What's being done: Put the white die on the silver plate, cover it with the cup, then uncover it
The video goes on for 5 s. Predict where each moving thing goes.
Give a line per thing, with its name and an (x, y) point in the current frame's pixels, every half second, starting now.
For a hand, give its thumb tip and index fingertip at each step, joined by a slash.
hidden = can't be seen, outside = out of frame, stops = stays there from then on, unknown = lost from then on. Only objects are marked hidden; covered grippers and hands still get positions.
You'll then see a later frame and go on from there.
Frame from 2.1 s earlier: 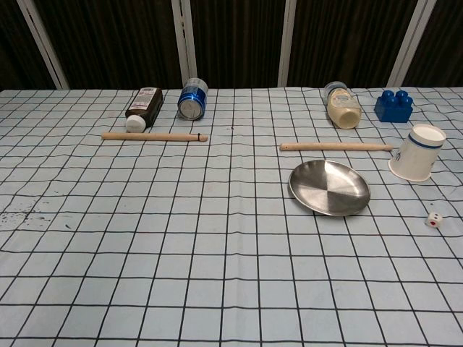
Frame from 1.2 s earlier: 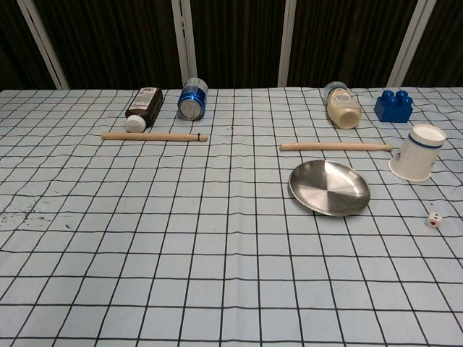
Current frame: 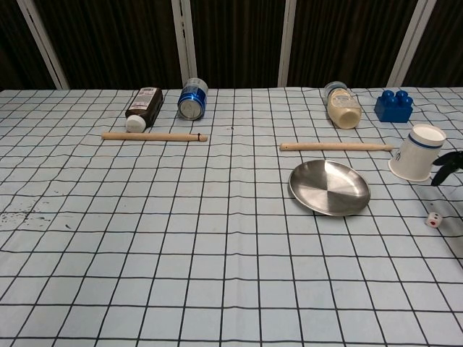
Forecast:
white die: (434, 220) (434, 220) (434, 220) (434, 220) (434, 220) (434, 220) (435, 220) (435, 220) (448, 202) (435, 174) (390, 170)
robot hand with orange thumb: (462, 228)/(433, 185) (446, 236)/(426, 200) (433, 227)/(422, 203) (438, 230)/(429, 208) (433, 228)/(425, 209) (432, 225)/(427, 209) (437, 227)/(433, 211) (436, 226)/(437, 212) (449, 209)/(452, 195) (435, 181)/(440, 166) (390, 176)/(392, 162)

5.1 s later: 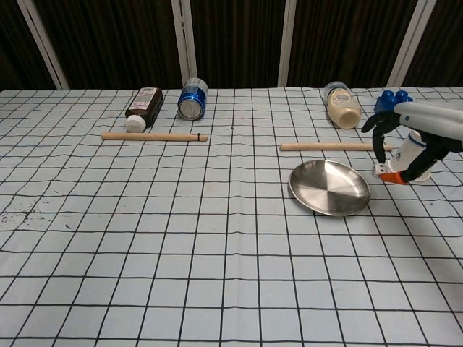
white die: (380, 171) (350, 181) (332, 187) (325, 187) (320, 183) (317, 180) stops
robot hand with orange thumb: (380, 176)/(381, 163) (351, 187)/(352, 175) (332, 192)/(333, 180) (325, 191)/(325, 180) (325, 190)/(317, 173) (348, 166)/(327, 118) (387, 144)/(363, 82) (420, 145)/(398, 95) (422, 151)/(404, 116) (426, 147)/(414, 126) (422, 143)/(411, 123)

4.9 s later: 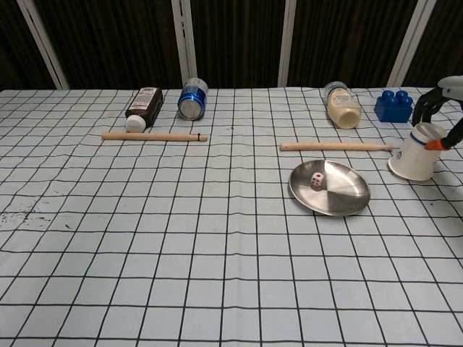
white paper cup: (417, 152) (387, 151) (349, 157) (334, 162) (332, 168) (337, 176) (341, 186) (338, 179) (348, 175) (356, 179) (356, 174)
silver plate: (329, 188) (329, 188) (329, 188) (329, 188) (329, 188) (333, 187) (339, 186) (339, 186) (341, 185) (347, 187) (349, 188)
robot hand with orange thumb: (425, 146)/(414, 125) (394, 145)/(383, 123) (355, 151)/(342, 129) (341, 156)/(328, 134) (340, 162)/(326, 140) (344, 171)/(328, 148) (347, 182)/(329, 158) (342, 175)/(325, 153) (354, 173)/(337, 151) (361, 179)/(344, 157) (359, 174)/(344, 153)

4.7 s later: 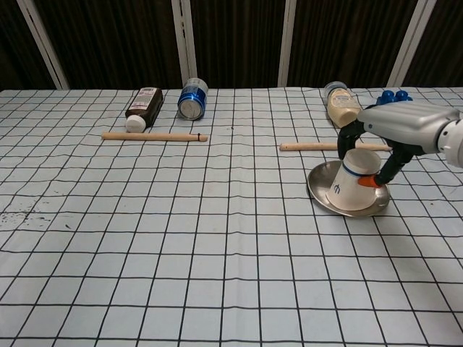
white paper cup: (354, 180) (357, 170) (371, 183) (364, 180) (368, 175) (381, 181) (365, 174) (384, 151) (410, 135) (429, 136) (436, 146)
silver plate: (349, 189) (349, 188) (362, 190) (363, 191) (367, 192) (374, 192) stops
robot hand with orange thumb: (358, 181)/(341, 158) (359, 170)/(345, 149) (373, 186)/(357, 162) (364, 184)/(348, 162) (367, 178)/(353, 158) (382, 184)/(367, 163) (366, 177)/(352, 156) (385, 153)/(371, 133) (408, 136)/(395, 117) (427, 138)/(415, 117) (441, 152)/(421, 115)

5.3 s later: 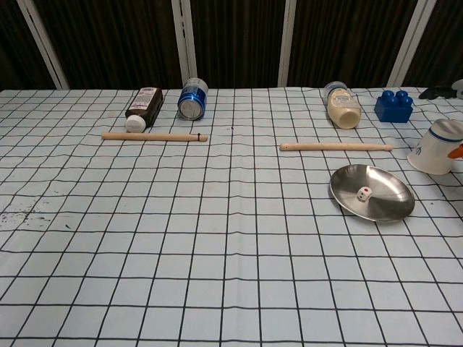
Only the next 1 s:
robot's right hand: (441, 131) outside outside

